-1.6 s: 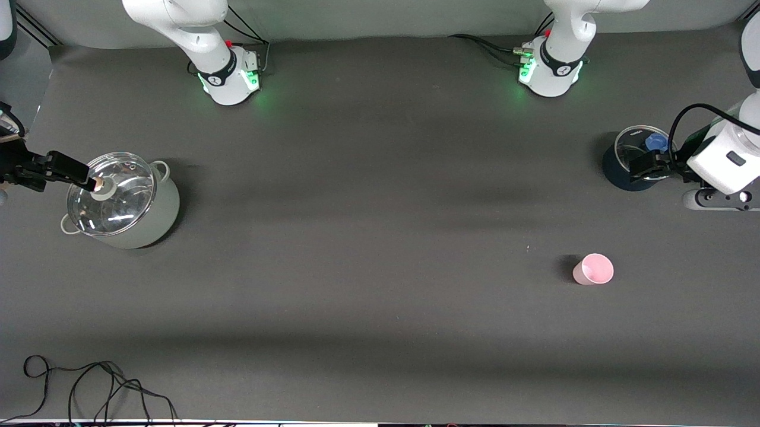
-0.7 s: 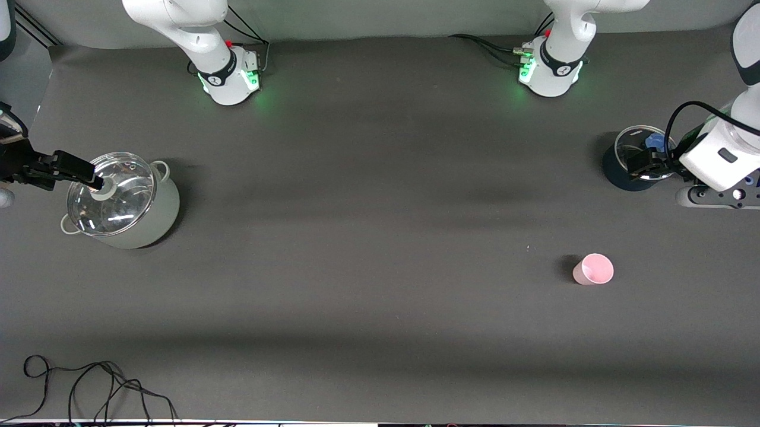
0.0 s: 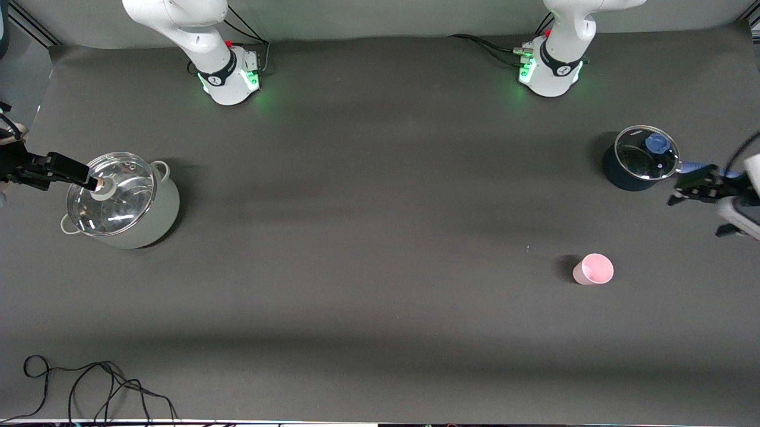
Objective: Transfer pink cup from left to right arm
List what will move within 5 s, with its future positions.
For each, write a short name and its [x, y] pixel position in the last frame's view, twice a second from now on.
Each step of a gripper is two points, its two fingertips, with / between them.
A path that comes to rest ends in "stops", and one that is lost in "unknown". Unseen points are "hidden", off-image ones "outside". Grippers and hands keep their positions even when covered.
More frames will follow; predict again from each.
pink cup: [594, 269] [594, 269] [594, 269] [594, 269] [594, 269] [594, 269] [593, 269] [590, 268] [589, 267] [583, 270] [524, 253]
robot's left gripper: [672, 203]/[716, 232] [699, 216]/[720, 253] [674, 221]/[684, 257] [636, 230]/[647, 263] [615, 241]/[630, 271] [597, 246]/[610, 276] [582, 252]/[596, 282] [573, 256]/[588, 285] [569, 263]/[579, 283] [571, 270]/[581, 292] [524, 268]/[533, 293]

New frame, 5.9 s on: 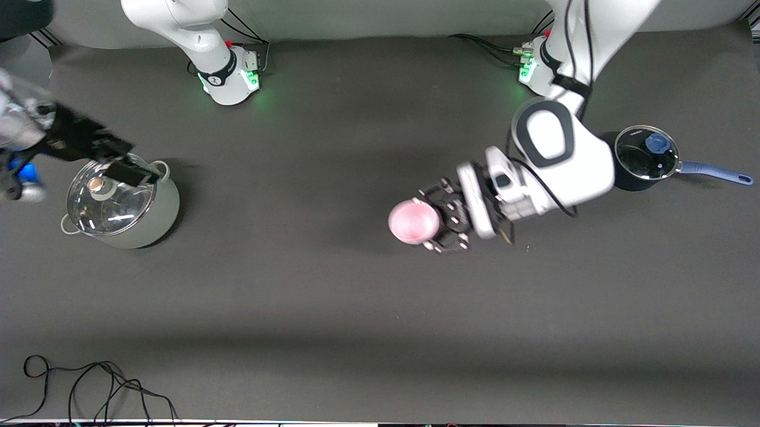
pink cup: [414, 222] [359, 175] [343, 165] [346, 167] [347, 167] [345, 168] [340, 171] [304, 176] [192, 186] [161, 206] [177, 228]
robot's left gripper: [404, 215]/[412, 244] [345, 168]/[350, 195] [342, 167]/[347, 194] [342, 167]/[347, 194] [342, 168]/[348, 195] [342, 167]/[348, 194] [343, 163]/[353, 200] [346, 164]/[358, 204] [383, 177]/[398, 217] [472, 167]/[486, 197] [577, 167]/[605, 189]
robot's right gripper: [130, 151]/[155, 179] [223, 120]/[238, 158] [289, 95]/[307, 134] [317, 116]/[336, 153] [328, 134]/[345, 168] [337, 152]/[340, 157] [337, 155]/[338, 157] [304, 162]/[305, 164] [174, 176]/[175, 177] [137, 199]/[139, 199] [165, 225]/[166, 225]

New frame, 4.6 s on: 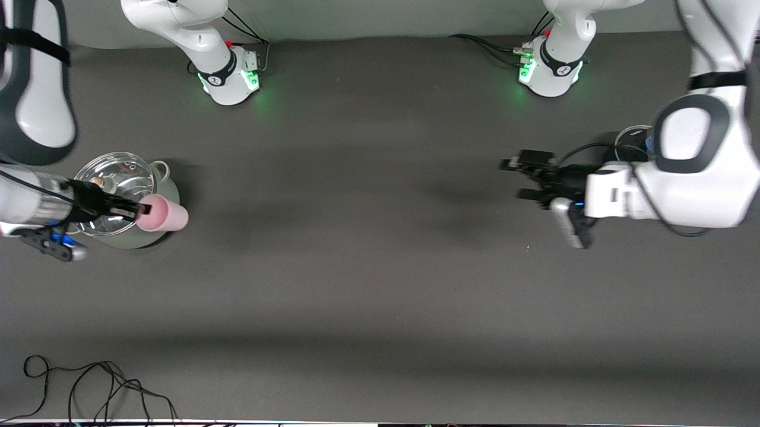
pink cup: [161, 213] [183, 234] [195, 242] [202, 247] stops
robot's left gripper: [503, 165]/[519, 192] [594, 169]/[627, 190] [640, 172]/[684, 178] [637, 183]/[686, 182] [634, 178]/[682, 177] [627, 179]/[674, 178] [625, 179]/[672, 179] [629, 179]/[676, 180] [636, 180]/[685, 180] [640, 181]/[690, 183] [641, 183]/[692, 185]
robot's right gripper: [147, 208]/[148, 209] [170, 230]/[171, 231] [186, 240]/[187, 240] [189, 244]/[192, 244] [175, 236]/[196, 241] [117, 197]/[153, 200] [60, 167]/[105, 170] [55, 177]/[101, 178] [53, 179]/[98, 181] stops

